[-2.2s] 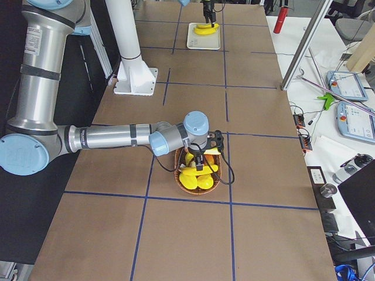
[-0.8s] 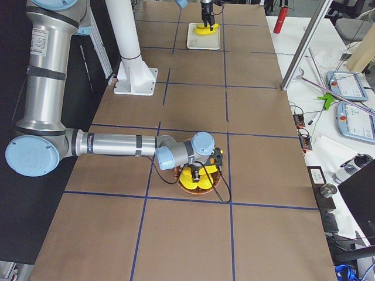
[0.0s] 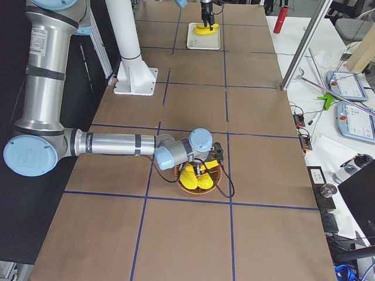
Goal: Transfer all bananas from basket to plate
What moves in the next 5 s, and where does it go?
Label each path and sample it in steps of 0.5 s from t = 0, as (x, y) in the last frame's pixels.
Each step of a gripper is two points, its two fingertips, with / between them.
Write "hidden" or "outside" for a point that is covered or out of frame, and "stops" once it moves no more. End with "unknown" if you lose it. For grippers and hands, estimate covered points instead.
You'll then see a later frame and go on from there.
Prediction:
bright yellow banana: (202, 166) (216, 148) (227, 124) (229, 86) (215, 67) (206, 58) (204, 56) (202, 54) (202, 54) (202, 53) (206, 48)
robot's left gripper: (206, 27)/(211, 31) (206, 28)/(211, 31) (206, 28)/(212, 32) (209, 29)/(215, 31) (211, 29)/(217, 27) (210, 39)/(216, 36) (208, 48)/(214, 45) (205, 54)/(211, 52) (204, 57)/(207, 57) (205, 57)/(207, 57) (211, 53)/(214, 53)
robot's right gripper: (195, 163)/(196, 171) (204, 155)/(206, 163) (220, 122)/(221, 130) (221, 84)/(221, 91) (204, 64)/(205, 70) (194, 56)/(195, 62) (192, 55)/(193, 61) (192, 54)/(193, 60) (192, 54)/(192, 60) (190, 50)/(192, 61) (189, 46)/(192, 60)

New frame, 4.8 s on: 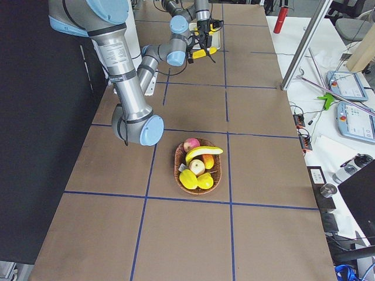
bright yellow banana: (203, 53) (210, 43) (211, 36) (207, 33) stops
robot's left gripper: (206, 56)/(208, 56) (215, 47)/(218, 47) (213, 36)/(215, 37) (209, 34)/(211, 35) (210, 33)/(211, 35) (211, 32)/(213, 35) (211, 30)/(214, 36) (208, 27)/(212, 31) stops
robot's right gripper: (190, 47)/(192, 61) (189, 45)/(192, 59) (192, 47)/(193, 62) (194, 50)/(195, 64) (193, 49)/(194, 63) (193, 49)/(194, 64) (197, 53)/(197, 67) (197, 80)/(197, 94) (199, 111)/(200, 124) (199, 131)/(199, 142) (202, 139)/(200, 150)

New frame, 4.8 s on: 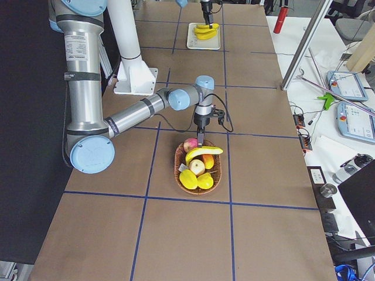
curved pale yellow banana: (203, 152) (203, 152) (203, 152) (204, 150) (206, 146) (209, 142) (211, 113) (214, 82) (212, 61) (203, 52) (196, 49)
robot's left gripper: (207, 25)/(211, 29) (208, 25)/(211, 28) (208, 25)/(211, 28) (208, 25)/(212, 28) (208, 25)/(212, 29) (208, 26)/(212, 29) (208, 26)/(212, 29) (209, 27)/(214, 29) (208, 29)/(214, 27) (208, 29)/(213, 26) (201, 37)/(204, 34)
robot's right gripper: (200, 136)/(200, 147) (202, 142)/(200, 152) (202, 147)/(200, 157) (202, 148)/(201, 156) (202, 148)/(202, 152) (205, 140)/(206, 144) (208, 104)/(210, 111) (210, 72)/(211, 78) (207, 58)/(208, 65) (194, 50)/(194, 56) (186, 46)/(186, 53)

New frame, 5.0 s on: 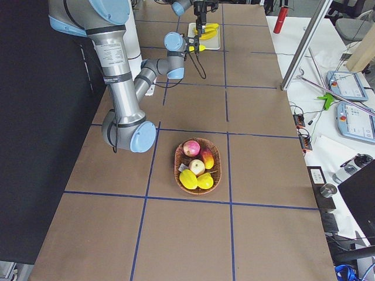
curved pale yellow banana: (195, 49) (194, 48) (193, 48) (194, 47) (195, 46) (198, 44) (203, 42) (209, 39) (211, 38) (209, 40) (207, 41)
robot's left gripper: (200, 37)/(204, 34) (195, 44)/(197, 41) (192, 49)/(194, 46) (192, 51)/(194, 49) (193, 51)/(194, 50) (199, 48)/(200, 47) (212, 47)/(214, 47) (217, 42)/(219, 43) (214, 37)/(216, 39) (211, 37)/(213, 39) (212, 35)/(216, 39)
robot's right gripper: (186, 46)/(186, 53) (184, 46)/(184, 53) (184, 46)/(184, 52) (184, 45)/(184, 52) (185, 40)/(185, 51) (184, 37)/(184, 53) (181, 39)/(181, 55) (189, 47)/(189, 64) (206, 72)/(208, 88) (221, 91)/(223, 108) (229, 113)/(234, 129)

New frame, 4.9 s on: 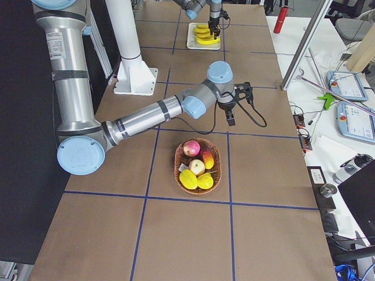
robot's left gripper: (212, 36)/(215, 39) (212, 32)/(217, 38) (216, 23)/(218, 30) (219, 4)/(219, 10) outside outside stops
robot's right gripper: (229, 107)/(232, 123) (225, 134)/(233, 151) (215, 162)/(223, 181) (213, 165)/(218, 185) (211, 168)/(216, 189) (209, 167)/(212, 188) (207, 170)/(210, 191) (208, 175)/(208, 196) (209, 176)/(208, 198) (205, 181)/(203, 204) (204, 182)/(202, 205)

